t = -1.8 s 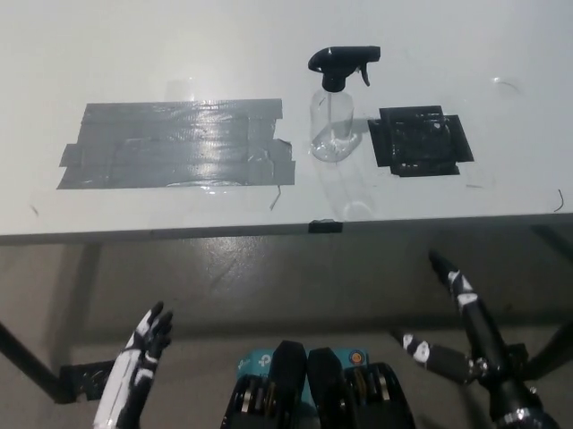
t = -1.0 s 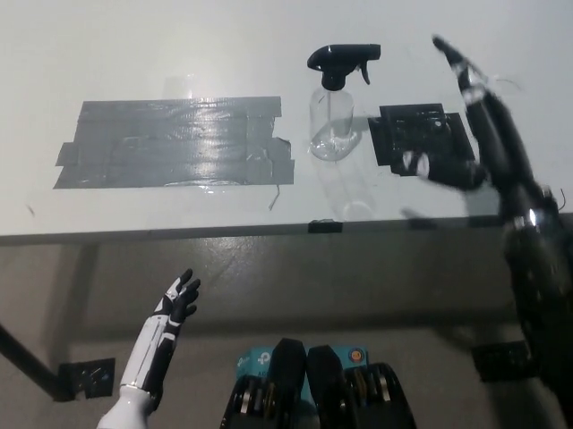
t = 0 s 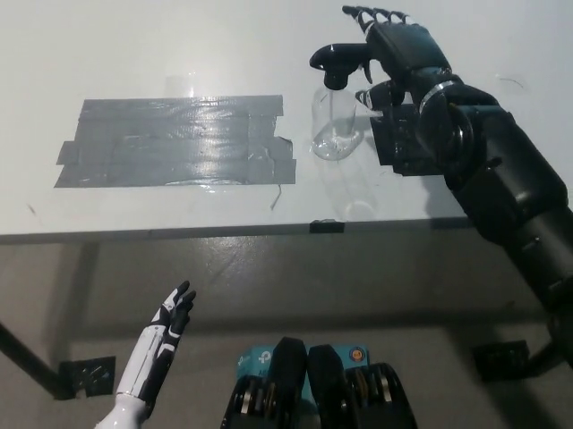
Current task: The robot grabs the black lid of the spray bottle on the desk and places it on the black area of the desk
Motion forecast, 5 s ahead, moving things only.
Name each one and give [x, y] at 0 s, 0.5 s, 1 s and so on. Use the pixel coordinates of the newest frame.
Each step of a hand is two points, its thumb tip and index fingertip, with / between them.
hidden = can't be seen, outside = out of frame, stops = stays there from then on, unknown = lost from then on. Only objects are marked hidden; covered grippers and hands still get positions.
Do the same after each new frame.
black spray bottle lid: [343, 63] [343, 63] [343, 63] [343, 63] [345, 61] [344, 59] [335, 55] [329, 54] [330, 59] stops
left robot hand: [186, 305]/[187, 282] [185, 298]/[185, 275] [185, 297]/[185, 275] [186, 297]/[187, 275] [189, 298]/[190, 276] [192, 298]/[192, 274] [196, 299]/[199, 268] [200, 298]/[203, 266] stops
right robot hand: [356, 95]/[343, 9] [355, 105]/[338, 19] [352, 86]/[330, 9] [352, 76]/[329, 8] [355, 78]/[340, 18] [352, 80]/[349, 26] [345, 78]/[348, 30] [348, 61]/[351, 22] [360, 48]/[370, 12] [335, 49]/[350, 0] [296, 72]/[312, 1]

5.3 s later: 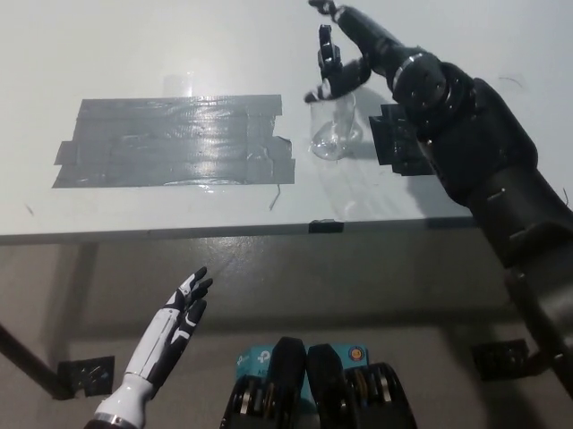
black spray bottle lid: [330, 59] [330, 59] [330, 59] [330, 59] [329, 49] [326, 31] [326, 27] hidden hidden [419, 95] [420, 119]
left robot hand: [203, 300]/[205, 267] [206, 301]/[207, 267] [210, 301]/[211, 267] [214, 301]/[215, 264] [218, 301]/[218, 262] [225, 300]/[224, 260] [229, 300]/[228, 258] [228, 301]/[228, 259] [227, 302]/[226, 261] stops
right robot hand: [305, 99]/[310, 2] [318, 95]/[322, 0] [303, 74]/[327, 6] [297, 73]/[326, 21] [305, 74]/[326, 27] [317, 59]/[327, 20] [316, 48]/[323, 14] outside outside [415, 104]/[406, 75] [454, 94]/[449, 25]

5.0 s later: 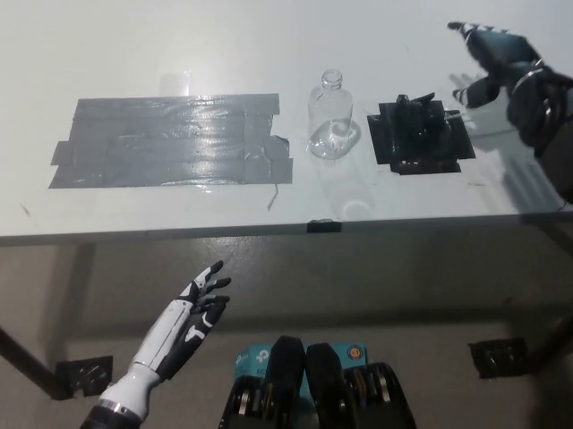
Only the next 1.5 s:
left robot hand: [224, 301]/[222, 262] [225, 294]/[223, 254] [224, 300]/[222, 263] [223, 322]/[221, 287]
right robot hand: [454, 94]/[449, 25] [434, 63]/[445, 11] [397, 196]/[398, 89] [386, 314]/[399, 218]

